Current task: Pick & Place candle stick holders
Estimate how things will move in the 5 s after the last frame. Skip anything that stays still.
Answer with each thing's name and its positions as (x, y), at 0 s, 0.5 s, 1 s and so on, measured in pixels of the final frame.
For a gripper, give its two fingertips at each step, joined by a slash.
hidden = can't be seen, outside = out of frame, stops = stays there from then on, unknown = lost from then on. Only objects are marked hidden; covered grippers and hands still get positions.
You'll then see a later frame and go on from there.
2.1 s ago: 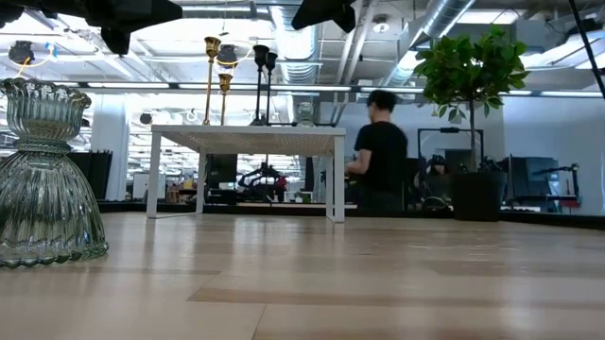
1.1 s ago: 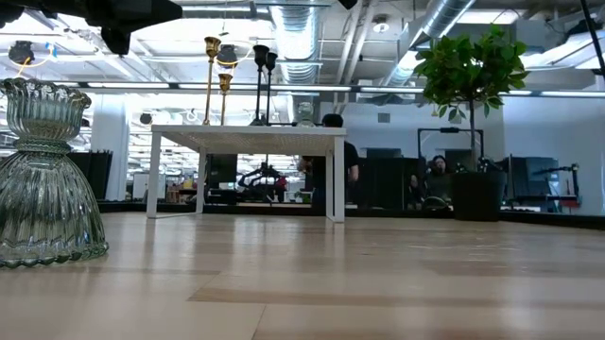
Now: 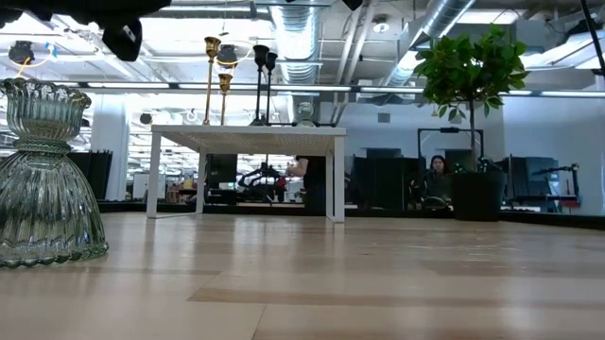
ribbed clear glass candlestick holder: (43, 176) (43, 176) (43, 176) (43, 176) (43, 176) (44, 176) (51, 175) (75, 170) (121, 152) (186, 111) (254, 67)
robot's left gripper: outside outside outside outside (26, 133)/outside (71, 136)/outside (108, 150)/(1, 98) (101, 142)/(66, 119) (156, 125)/(137, 106) (202, 99)/(195, 81) (267, 40)/(270, 25)
robot's right gripper: outside (287, 1)/(287, 1) (287, 2)/(287, 2) (287, 2)/(287, 2) (290, 6)/(290, 6) (293, 9)/(293, 9) (305, 20)/(305, 20) (309, 26)/(309, 26) (320, 34)/(320, 34) (336, 9)/(336, 9) (358, 6)/(358, 6)

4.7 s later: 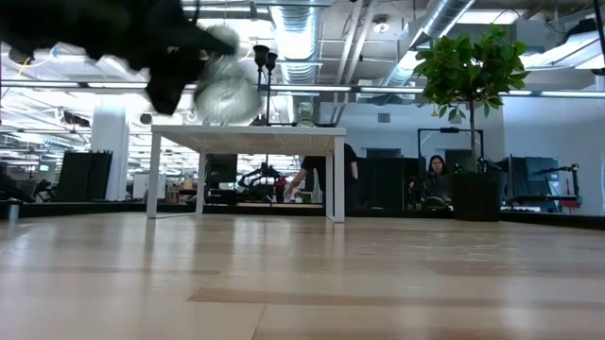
ribbed clear glass candlestick holder: (225, 79) (274, 59) (311, 74) (332, 81) (324, 88) (308, 92) (307, 99) (307, 105) (312, 107) (317, 107) (318, 107)
robot's left gripper: (230, 69)/(228, 51) (276, 47)/(282, 35) (307, 64)/(315, 55) (330, 69)/(341, 64) (320, 78)/(331, 75) (307, 81)/(318, 80) (303, 98)/(314, 97) (306, 108)/(317, 106) (300, 110)/(325, 106) (305, 77)/(329, 73) (307, 19)/(321, 10)
robot's right gripper: (350, 2)/(350, 2) (357, 2)/(357, 2) (404, 11)/(404, 11) (456, 12)/(456, 12) (466, 24)/(466, 24) (466, 25)/(466, 25) (466, 25)/(466, 25) (466, 25)/(466, 25) (466, 25)/(466, 25) (466, 26)/(466, 26) (461, 21)/(461, 21)

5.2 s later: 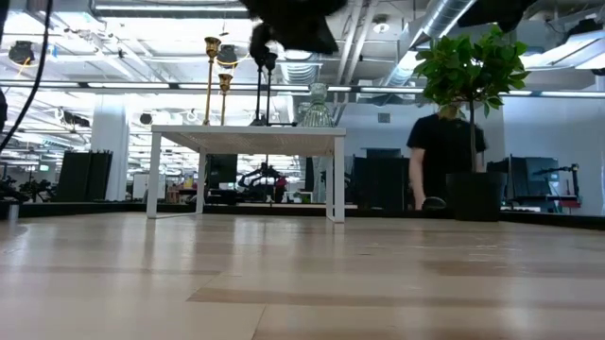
robot's left gripper: (330, 42)/(335, 39) (334, 81)/(334, 81) (326, 88)/(326, 88) (340, 74)/(340, 74) outside outside outside outside (141, 16)/(140, 16) (113, 40)/(112, 40) (119, 85)/(119, 85)
robot's right gripper: (457, 25)/(457, 25) (458, 25)/(458, 25) (458, 25)/(458, 25) (458, 25)/(458, 25) outside outside outside outside outside outside outside

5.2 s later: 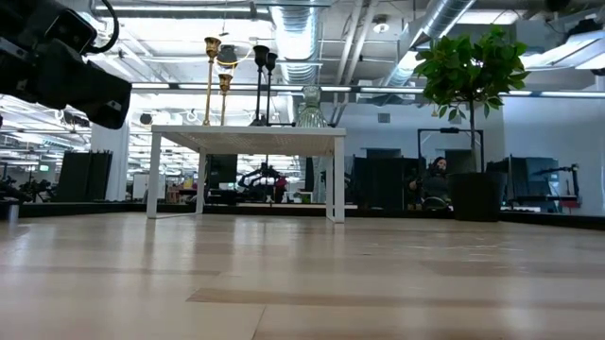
robot's right gripper: outside outside outside (501, 14)/(501, 14) (476, 66)/(476, 66) (465, 93)/(465, 93) stops

